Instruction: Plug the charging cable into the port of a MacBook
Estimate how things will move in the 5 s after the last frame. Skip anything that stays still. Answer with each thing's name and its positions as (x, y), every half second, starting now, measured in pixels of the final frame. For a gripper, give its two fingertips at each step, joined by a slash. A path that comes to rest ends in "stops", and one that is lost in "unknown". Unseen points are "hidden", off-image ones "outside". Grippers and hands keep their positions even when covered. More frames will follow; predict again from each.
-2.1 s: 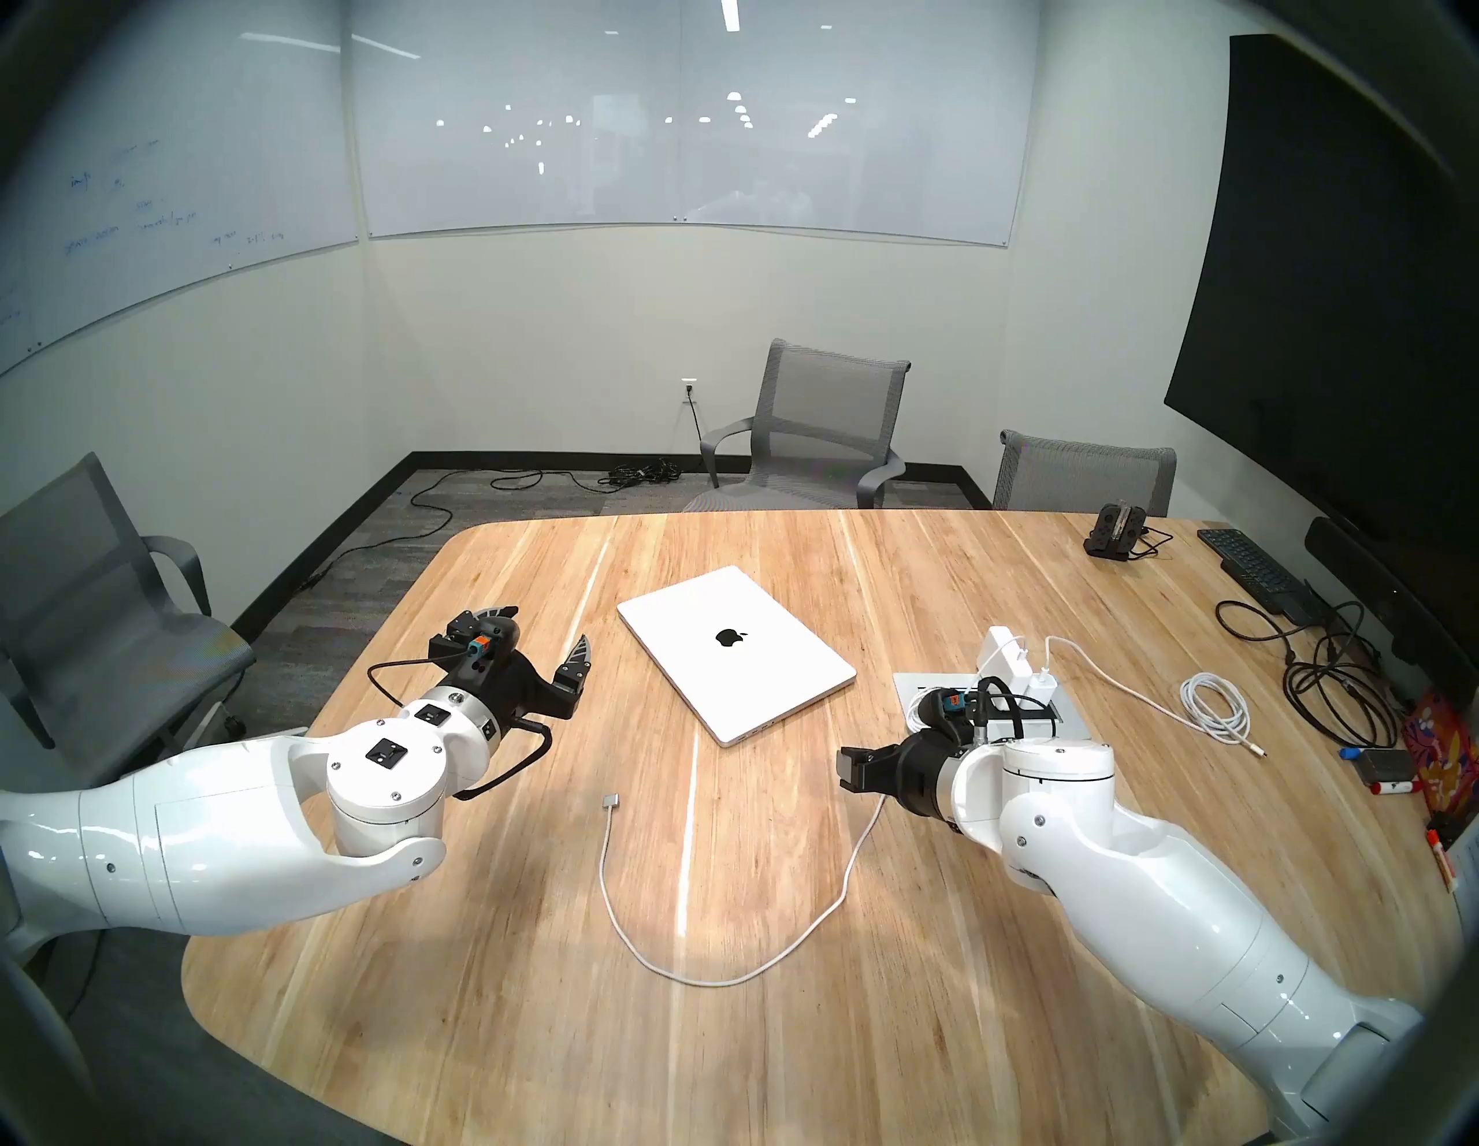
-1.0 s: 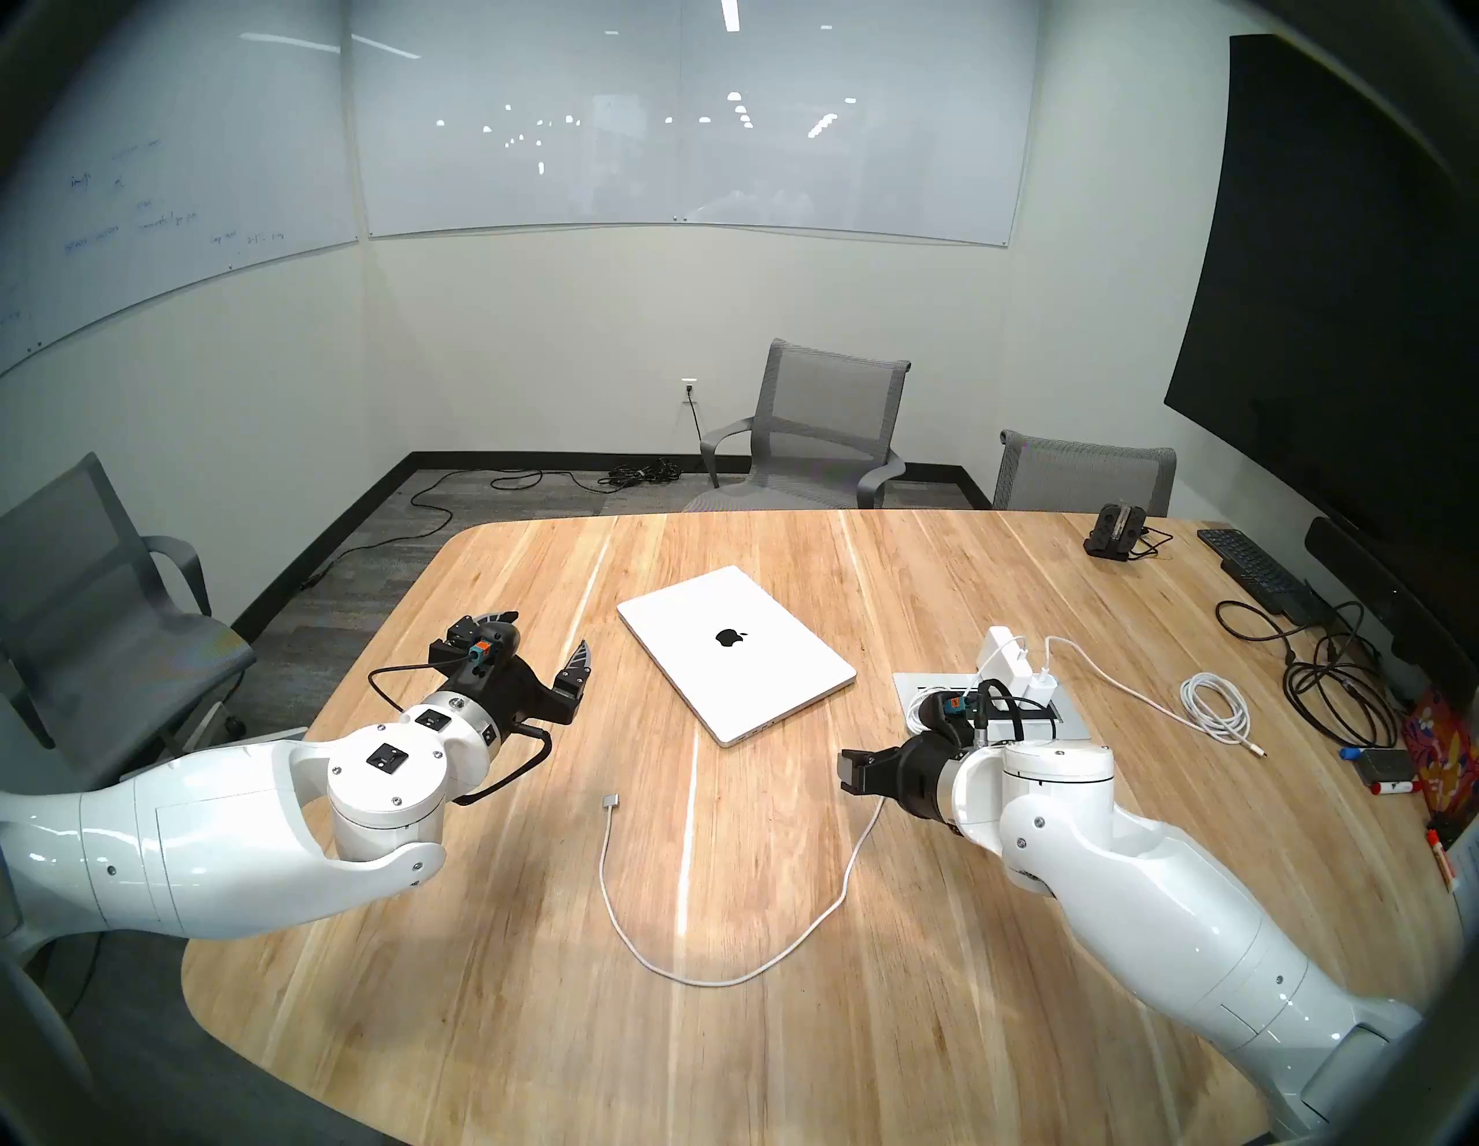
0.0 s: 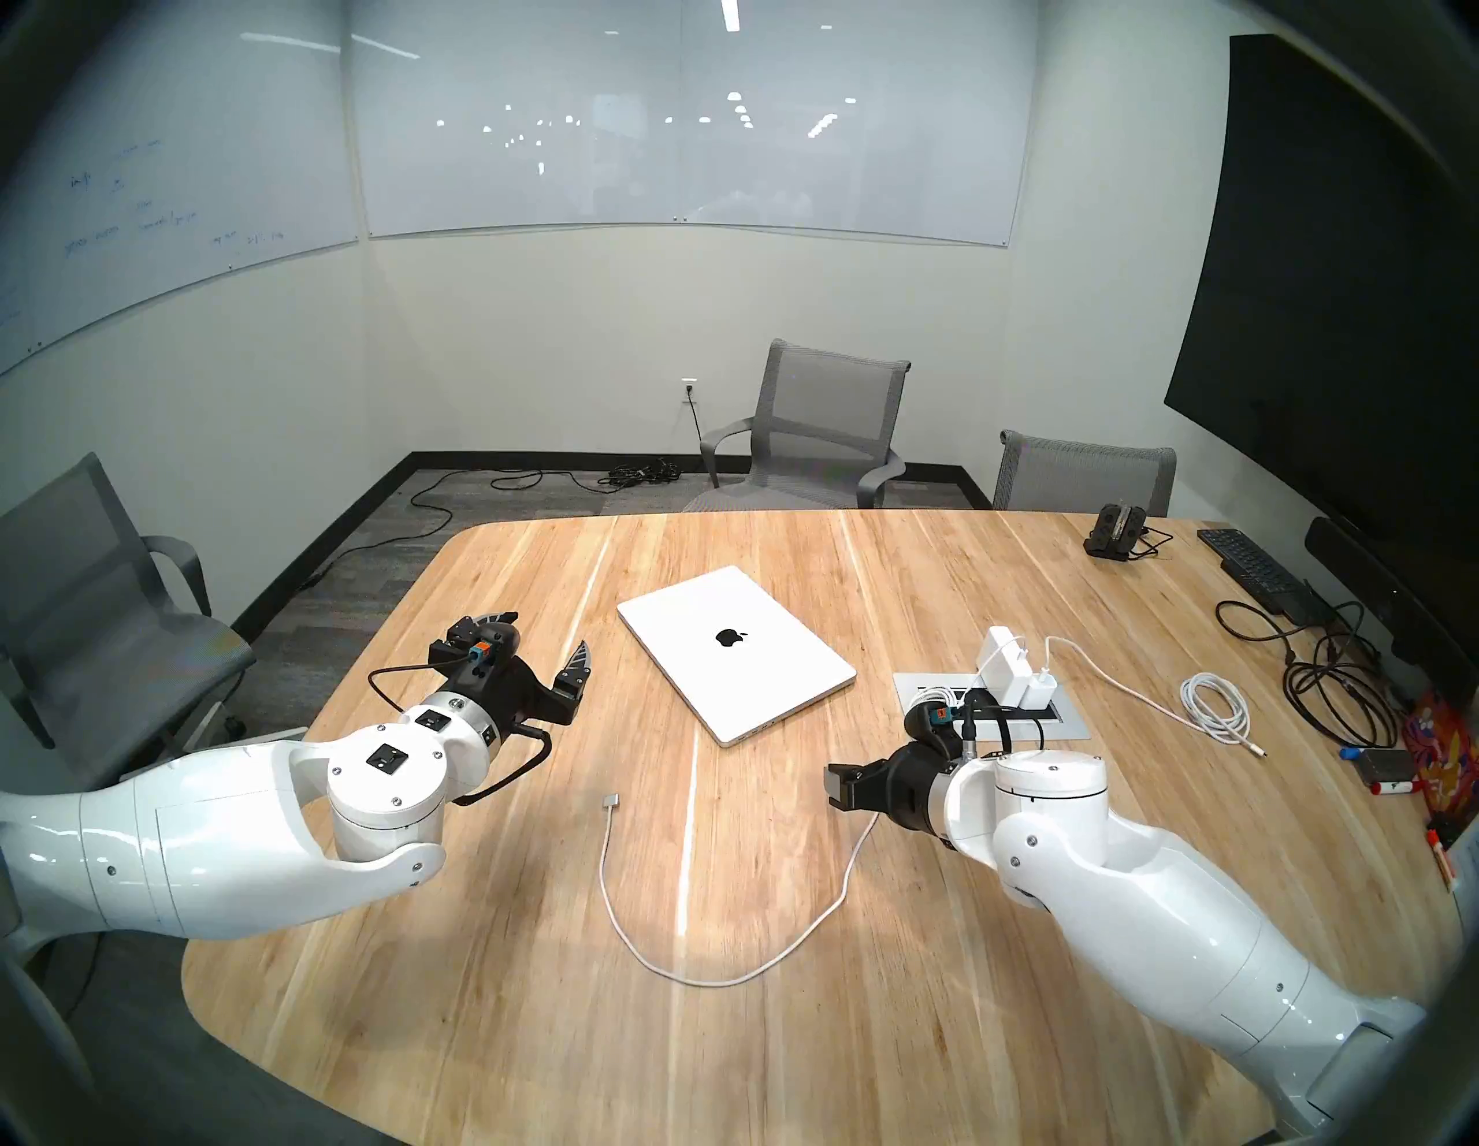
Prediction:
robot's right gripper: (883, 763)/(824, 772) (888, 762)/(833, 783) (913, 746)/(865, 782) (917, 766)/(882, 820) (915, 789)/(899, 855) (913, 796)/(912, 867) (907, 808)/(920, 887) (902, 835)/(923, 917) (880, 847)/(903, 929) (854, 850)/(878, 929) (840, 864)/(870, 943)

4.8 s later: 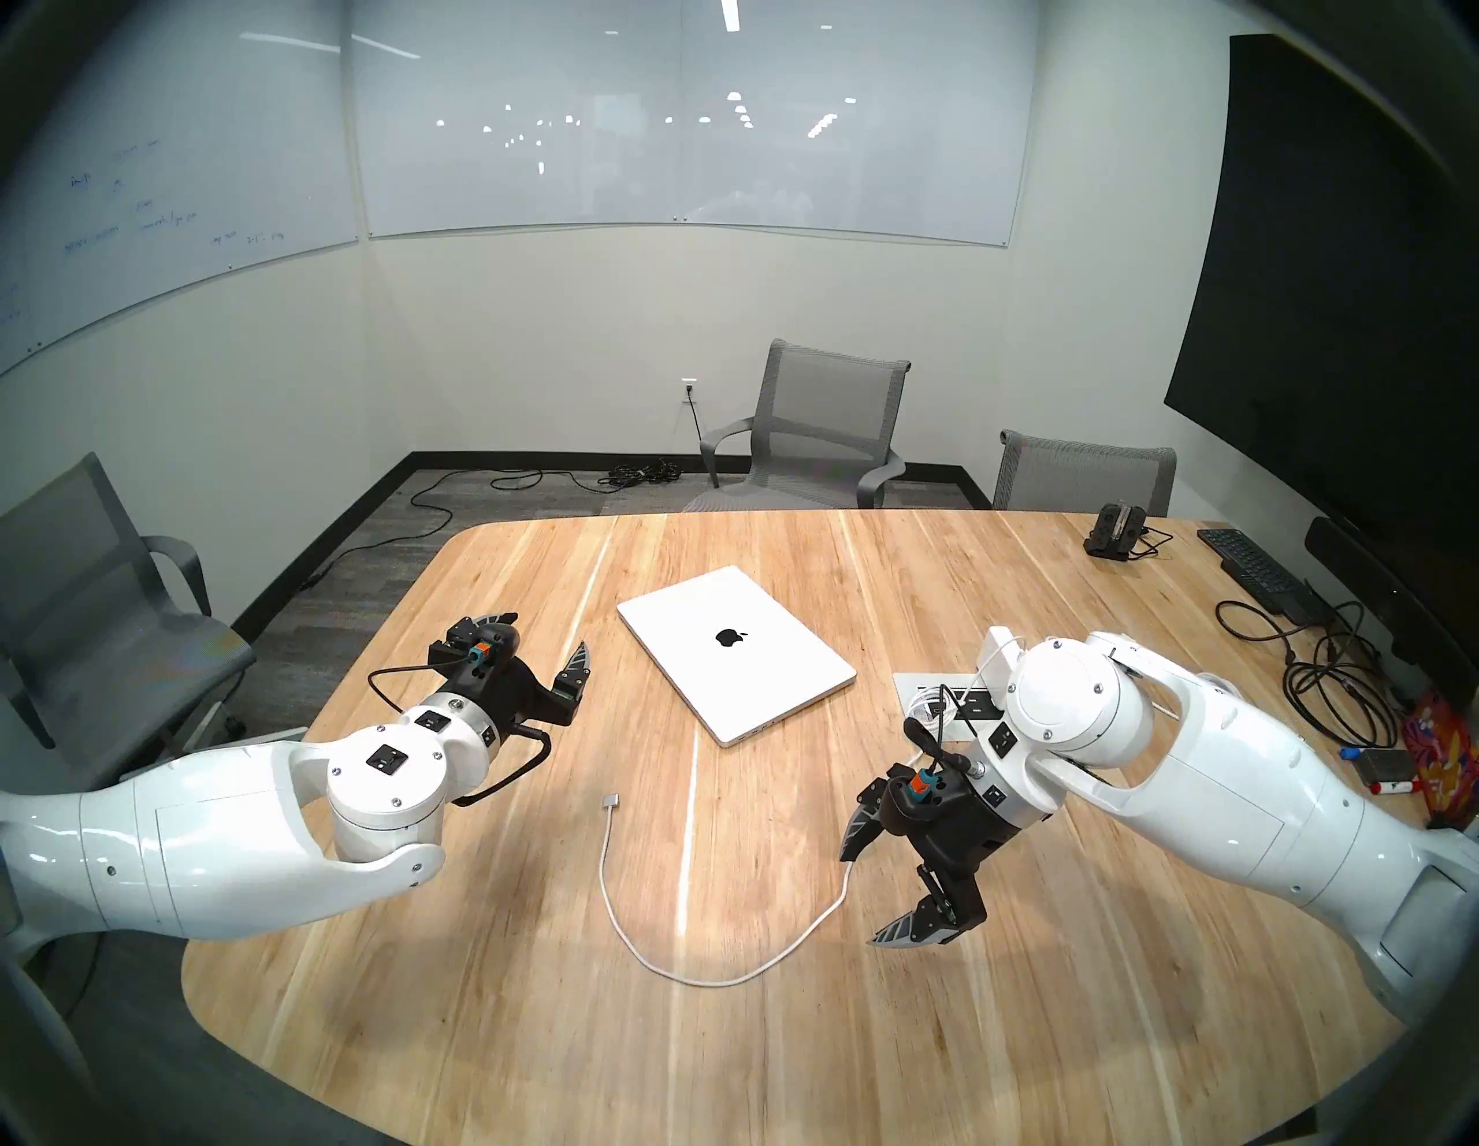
white charging cable: (804, 936) (804, 936) (804, 936) (804, 936) (804, 936) (804, 936) (804, 933) (804, 929) (804, 925) (841, 898) (887, 870)
robot's right gripper: (844, 859)/(871, 937) (834, 870)/(866, 949) (832, 870)/(862, 946) (815, 876)/(846, 952) (805, 880)/(837, 954) (809, 879)/(840, 953) (819, 892)/(828, 915) (823, 899)/(824, 902) (859, 889)/(860, 891) (918, 860)/(919, 863) (984, 838)/(984, 841)

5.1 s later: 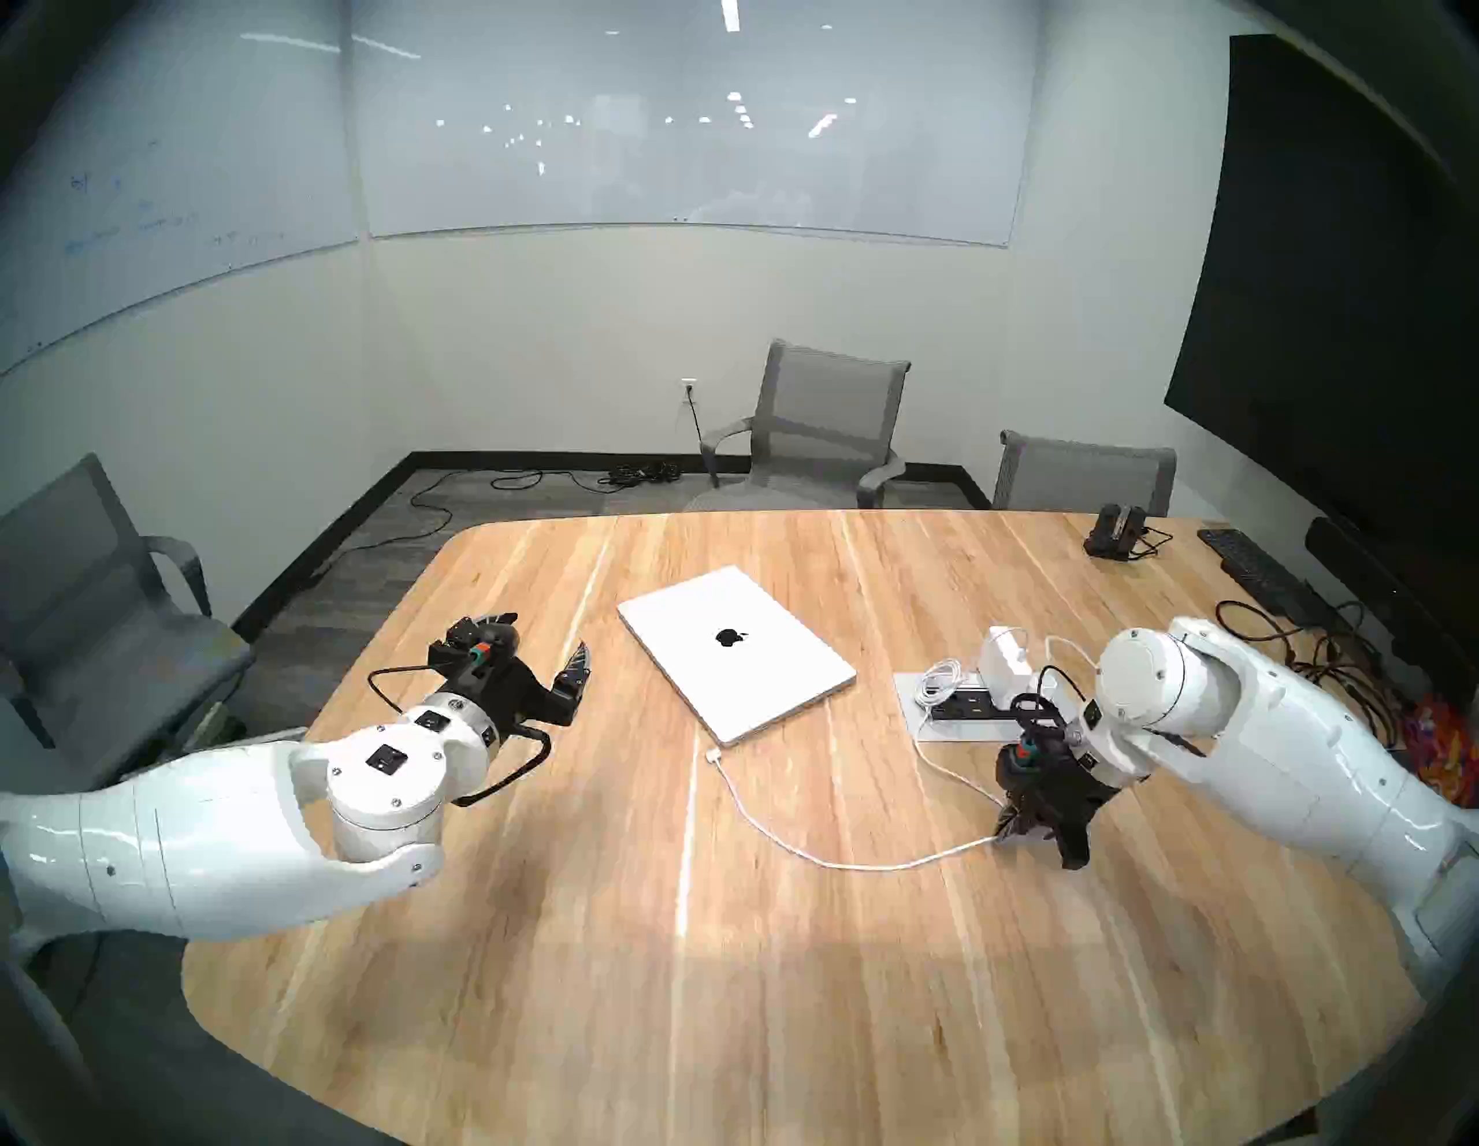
white charging cable: (897, 866) (915, 863) (919, 873) (914, 893) (910, 908) stops
robot's right gripper: (995, 837)/(995, 839) (1030, 838)/(1030, 841) (1031, 847)/(1032, 850) (1025, 851)/(1027, 857) (1022, 823)/(1042, 889) (1021, 822)/(1041, 888) (1009, 806)/(1033, 875) (978, 828)/(997, 902) (909, 857)/(915, 933) (870, 845)/(861, 917) (839, 828)/(821, 898)

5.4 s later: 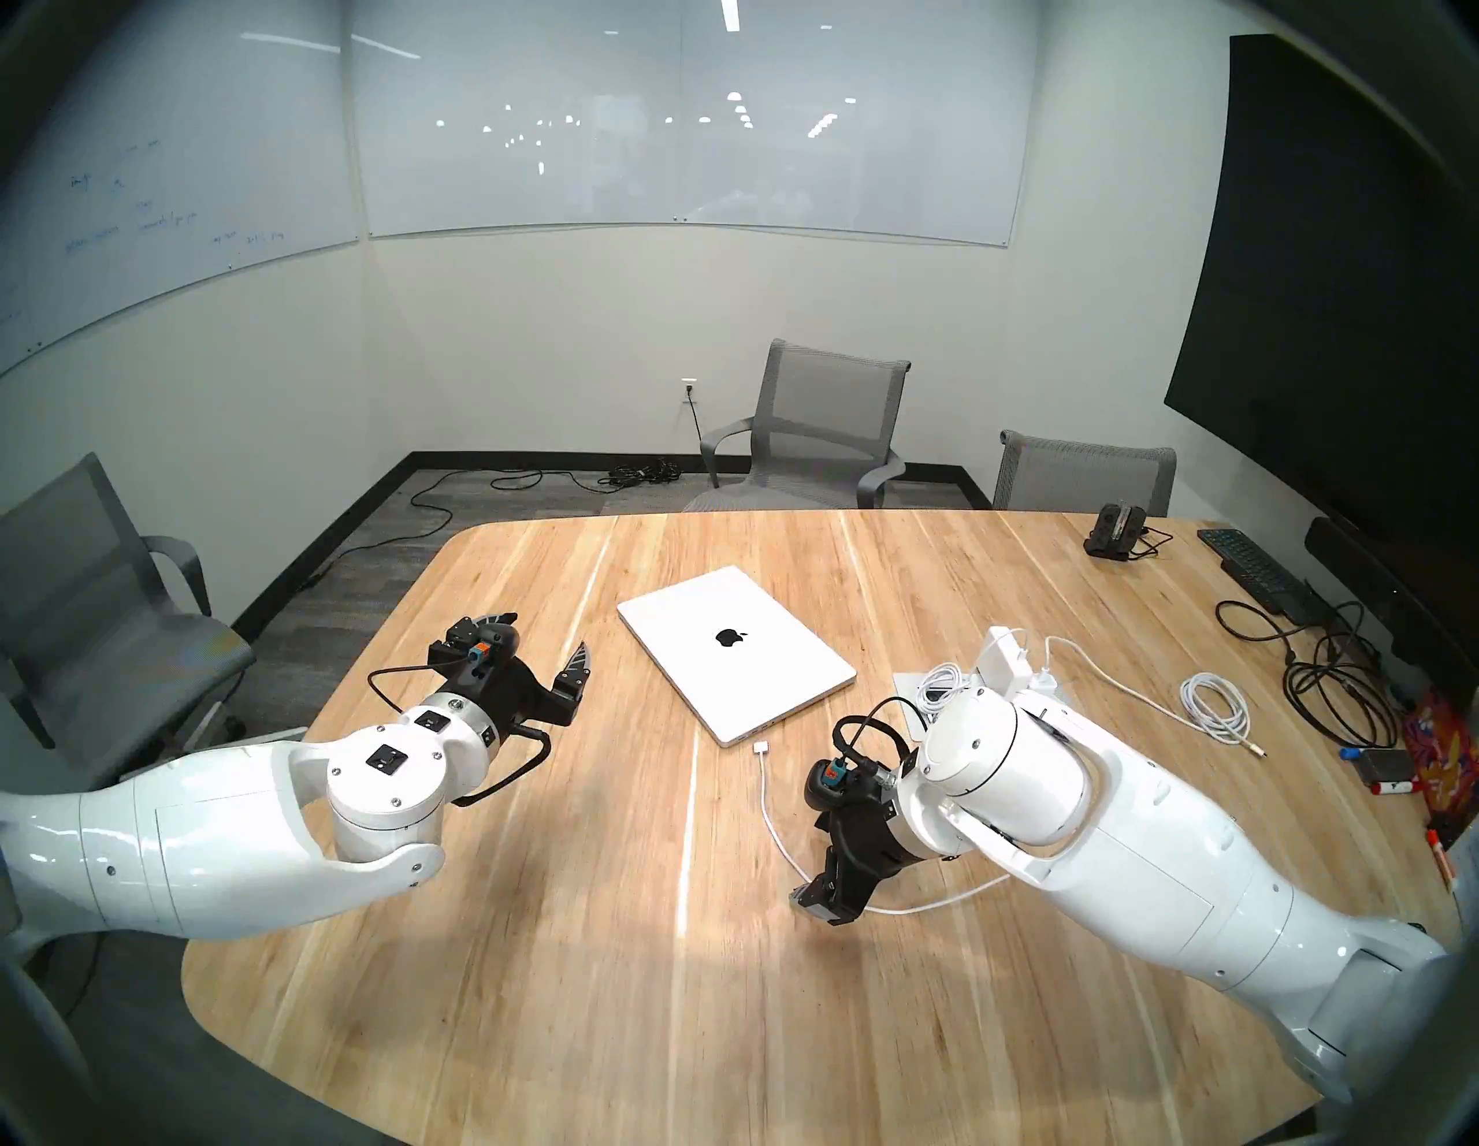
robot's right gripper: (819, 825)/(797, 893) (807, 817)/(778, 880) (800, 823)/(772, 874) (793, 833)/(779, 857) (790, 841)/(777, 865) (787, 841)/(774, 864) (782, 847)/(778, 854) (796, 844)/(794, 846) (812, 842)/(811, 844) stops

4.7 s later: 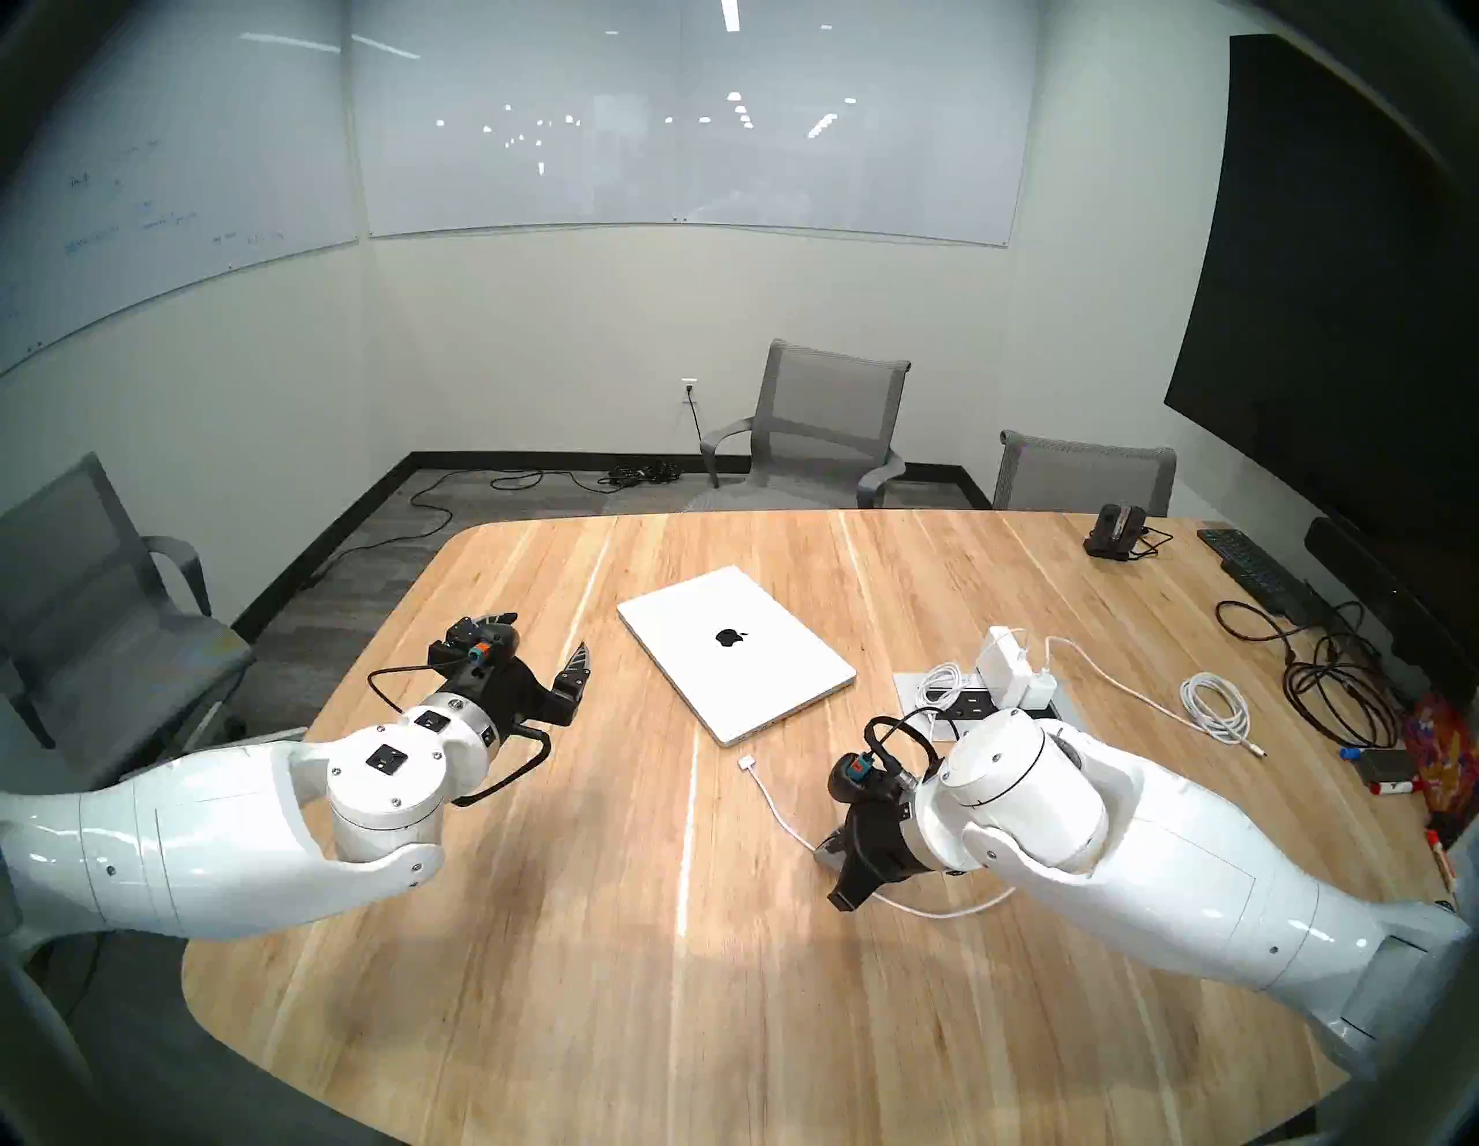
robot's right gripper: (821, 850)/(820, 852) (817, 847)/(814, 852) (831, 829)/(809, 864) (826, 819)/(803, 855) (797, 821)/(774, 855) (779, 811)/(757, 841) (779, 792)/(758, 819) (786, 791)/(767, 812) (793, 778)/(752, 821) stops

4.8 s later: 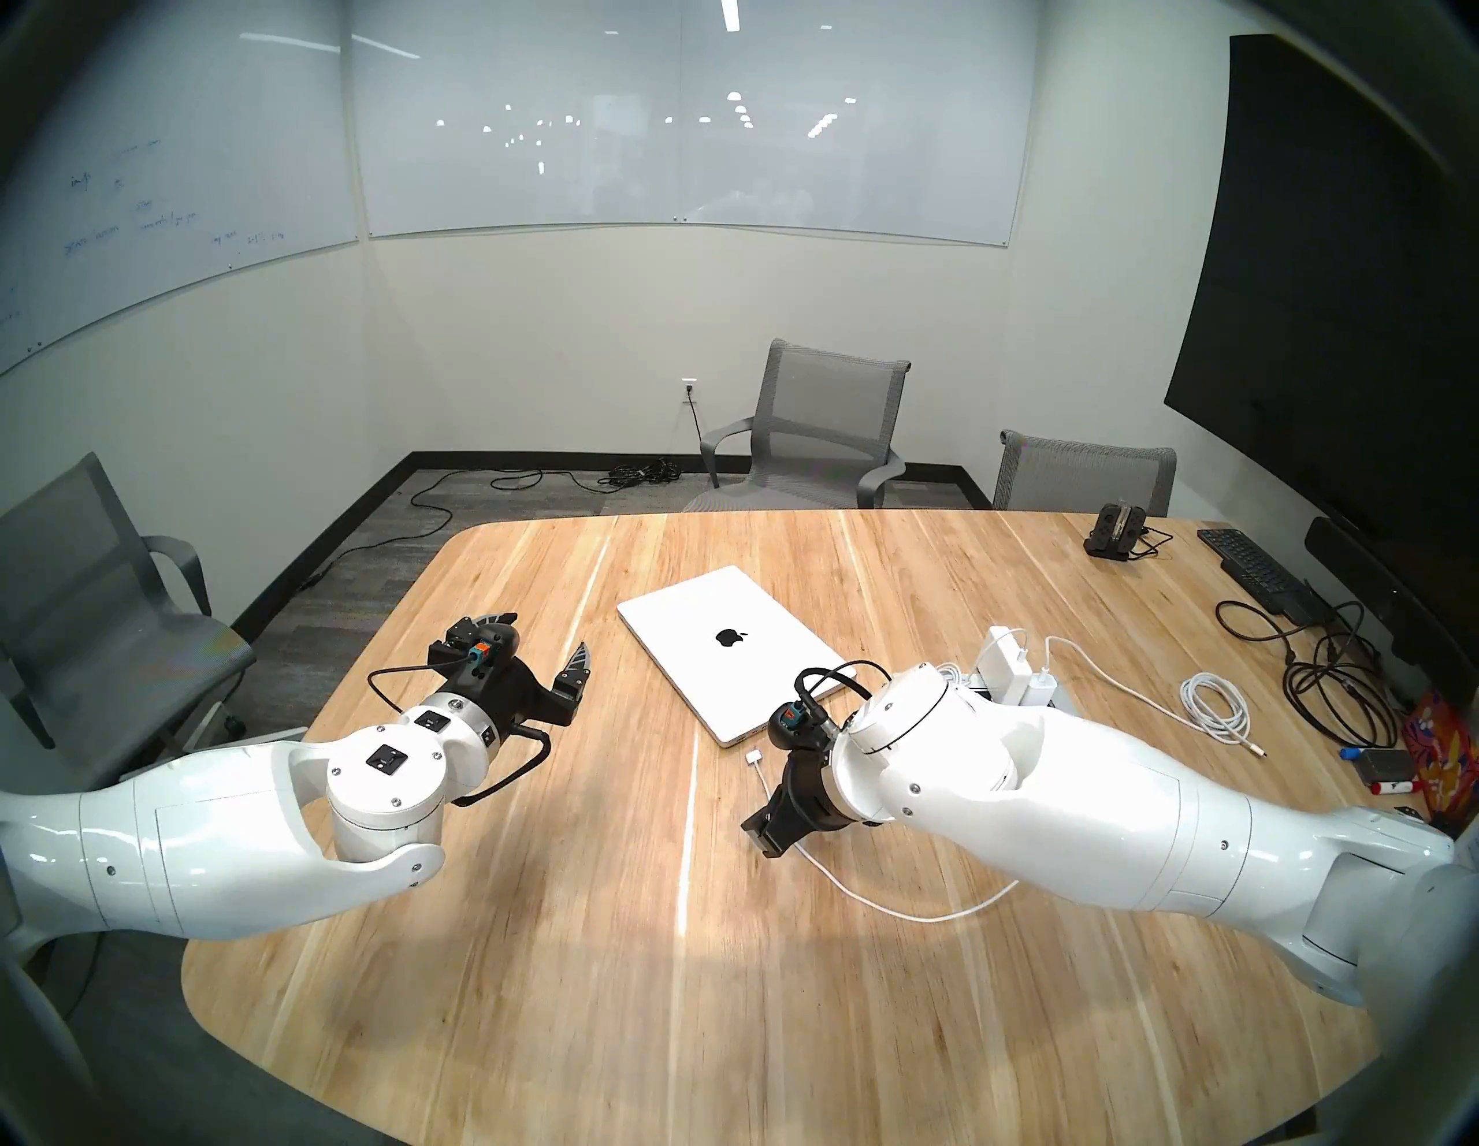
robot's right gripper: (799, 777)/(753, 825) (798, 778)/(753, 826) (799, 777)/(753, 826) (799, 777)/(754, 826) (799, 777)/(754, 826) (799, 778)/(754, 827) (789, 765)/(742, 812) (792, 757)/(742, 800) (799, 763)/(748, 802) (801, 773)/(754, 807) (793, 771)/(759, 794)

